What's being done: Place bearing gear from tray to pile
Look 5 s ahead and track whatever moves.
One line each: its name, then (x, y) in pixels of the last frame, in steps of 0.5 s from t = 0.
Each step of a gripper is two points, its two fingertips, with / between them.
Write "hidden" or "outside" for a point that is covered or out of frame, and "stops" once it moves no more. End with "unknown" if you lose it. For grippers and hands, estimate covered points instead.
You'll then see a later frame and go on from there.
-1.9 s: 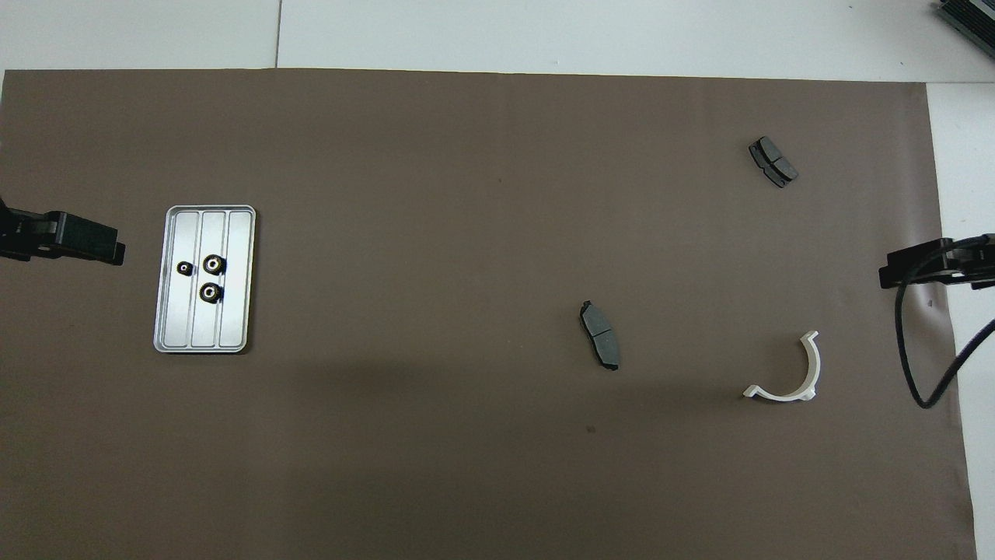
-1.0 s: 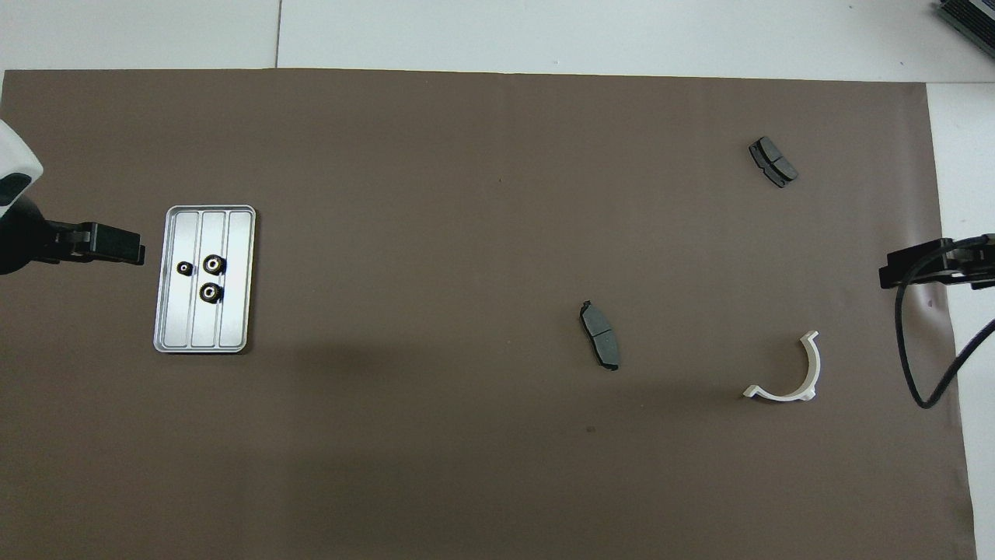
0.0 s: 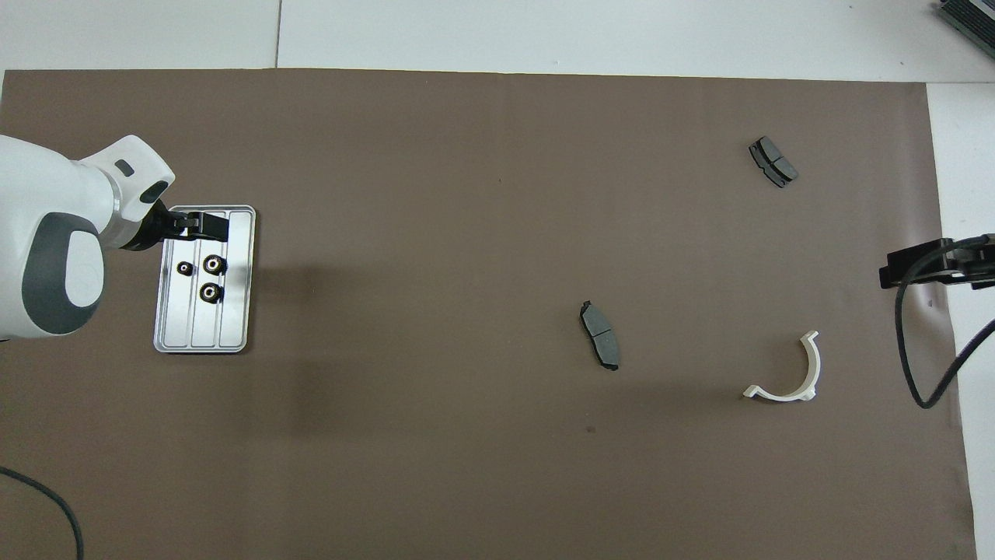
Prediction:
robot's left gripper: (217, 230)/(157, 231) (234, 234)/(179, 233) (236, 243)/(185, 240) (227, 253)/(186, 251) (225, 258)/(194, 256) stops

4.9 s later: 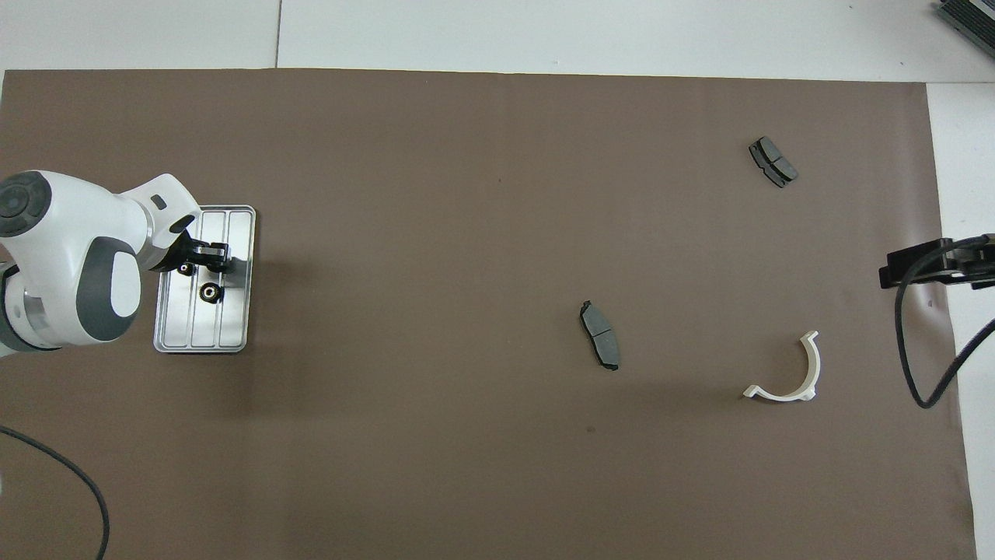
large black bearing gear: (215, 264) (213, 260) (236, 230) (386, 259) hidden hidden hidden hidden hidden (502, 306) hidden
robot's left gripper: (221, 255)/(201, 254) (219, 251)/(199, 250) (240, 222)/(219, 221) (383, 247)/(362, 248) (476, 290)/(455, 292) (504, 297)/(483, 297) (506, 295)/(486, 296) (513, 294)/(481, 295) (495, 276)/(457, 278) (331, 227)/(295, 224) (238, 237)/(204, 230)
robot's right gripper: (975, 277)/(890, 276) (975, 277)/(890, 276) (975, 277)/(890, 276) (975, 277)/(890, 276) (975, 277)/(890, 277) (978, 279)/(893, 278) (920, 253)/(839, 257) (846, 245)/(774, 252) (754, 243)/(689, 247) (609, 258)/(548, 258) (533, 293)/(477, 297)

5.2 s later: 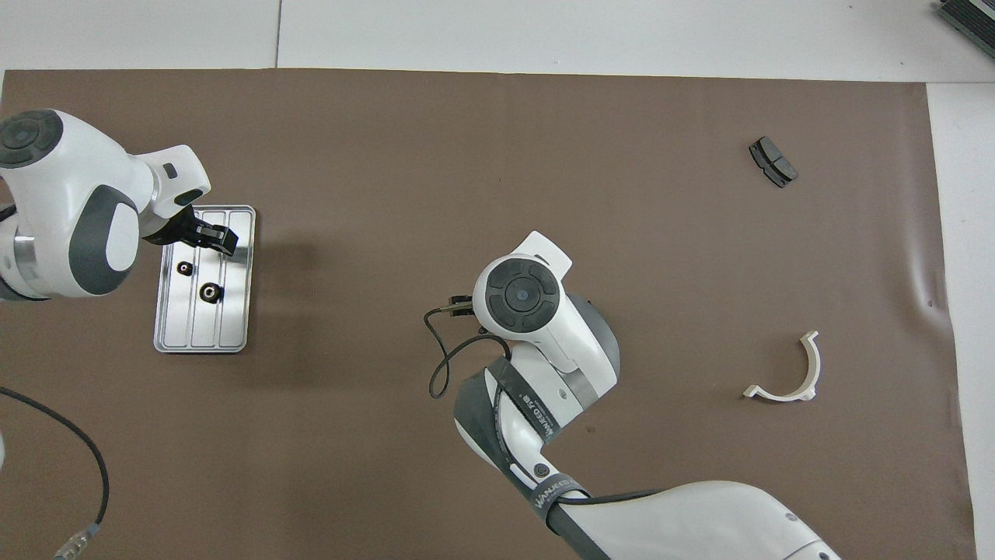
large black bearing gear: (211, 292) (211, 292) (211, 292) (211, 292) (211, 292) (209, 288) (278, 265) (345, 269) hidden (521, 302) (521, 302)
robot's left gripper: (225, 246)/(190, 238) (222, 280)/(189, 272) (222, 289)/(190, 281) (223, 281)/(190, 273) (220, 285)/(189, 278) (216, 282)/(197, 277) (271, 247)/(251, 244) (409, 262)/(388, 263) (502, 286)/(481, 286) (530, 276)/(482, 277) (429, 213)/(375, 226)
robot's right gripper: (528, 298)/(474, 303) (534, 299)/(480, 304) (529, 303)/(484, 308) (517, 307)/(487, 310) (517, 303)/(498, 305) (635, 247)/(613, 249) (769, 228)/(748, 231) (783, 244)/(763, 246) (777, 241)/(753, 243) (806, 220)/(749, 225) (734, 232)/(672, 236)

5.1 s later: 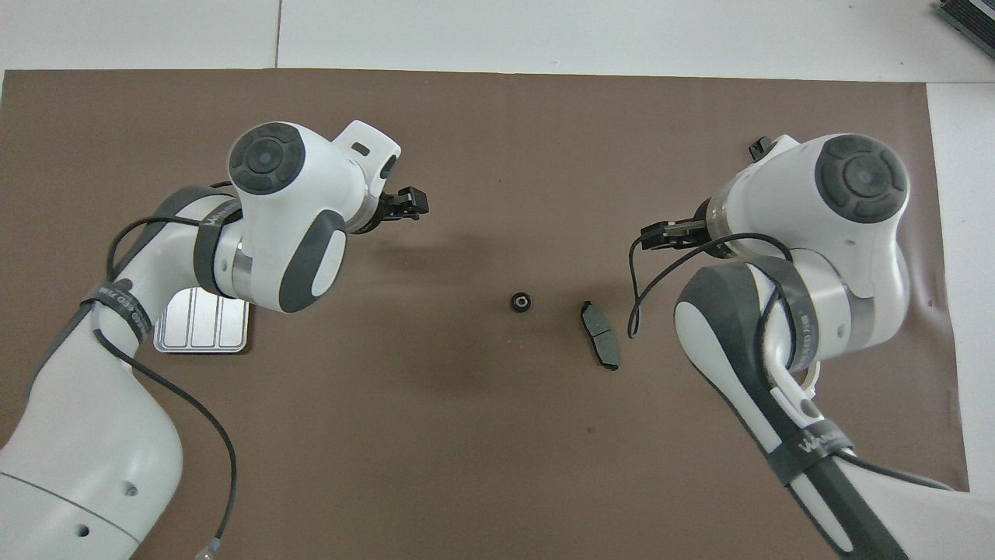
large black bearing gear: (521, 302) (521, 302) hidden hidden hidden hidden hidden hidden hidden hidden (721, 272)
small black bearing gear: hidden (185, 268) (185, 268) (185, 268) (185, 268) (185, 268) (185, 268) (237, 243) hidden hidden hidden
robot's left gripper: (402, 207)/(348, 221) (267, 215)/(212, 220) (230, 247)/(174, 249) (216, 250)/(160, 254) (205, 259)/(160, 263) (199, 263)/(171, 266) (193, 264)/(179, 265) (232, 240)/(218, 242) (367, 258)/(353, 263) (477, 281)/(462, 287) (523, 268)/(500, 277)
robot's right gripper: (710, 236)/(649, 241) (576, 270)/(519, 274) (542, 288)/(489, 293) (550, 294)/(498, 300) (544, 296)/(504, 301) (540, 304)/(502, 309) (531, 304)/(512, 306) (537, 298)/(517, 301) (656, 253)/(634, 255) (738, 262)/(718, 264) (737, 274)/(717, 276)

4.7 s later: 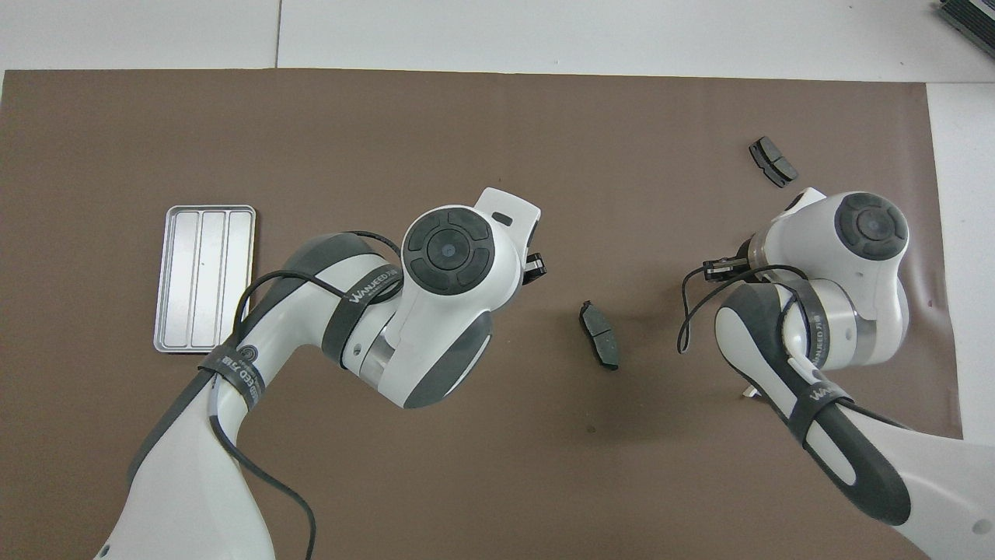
robot's left gripper: (507, 279)/(492, 285) (538, 259)/(499, 277) (485, 216)/(447, 240) (320, 168)/(280, 190) (192, 189)/(141, 195) (112, 219)/(76, 217) (85, 219)/(48, 216) (108, 217)/(26, 211) stops
robot's right gripper: (737, 271)/(718, 273) (741, 271)/(710, 274) (755, 236)/(698, 240) (665, 249)/(605, 249) (591, 262)/(534, 258) (534, 279)/(480, 276) (541, 278)/(488, 279) (555, 275)/(502, 279) (555, 274)/(502, 277) (546, 272)/(493, 277) (532, 281)/(491, 285)

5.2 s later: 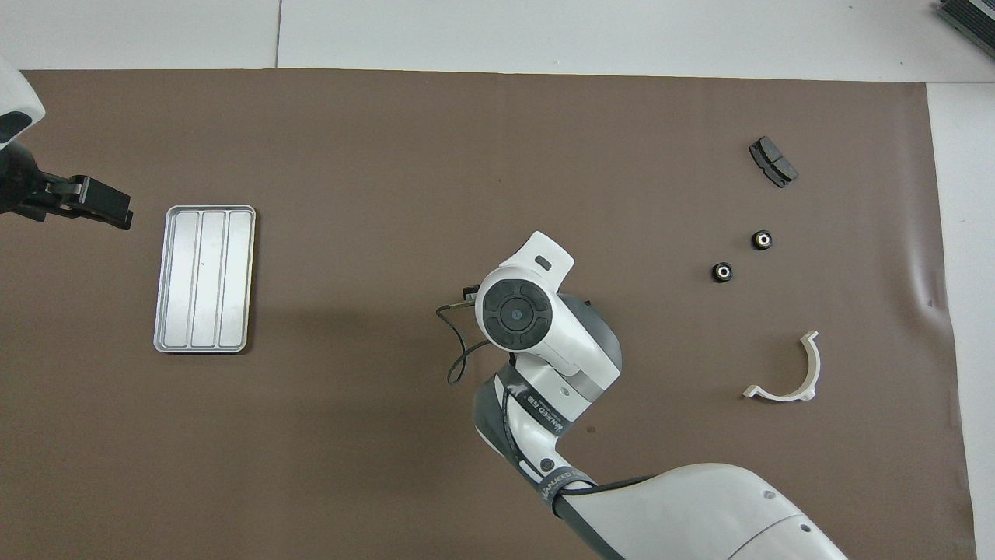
robot's left gripper: (118, 217)/(35, 210) (136, 212)/(55, 202) stops
robot's right gripper: (529, 282)/(494, 286) (525, 283)/(495, 286) (521, 283)/(497, 286) (514, 284)/(501, 285) (544, 273)/(530, 273) (694, 212)/(680, 214) (745, 208)/(732, 209) (728, 209)/(715, 209) (753, 195)/(702, 197) (828, 207)/(766, 205) (878, 266)/(807, 263)

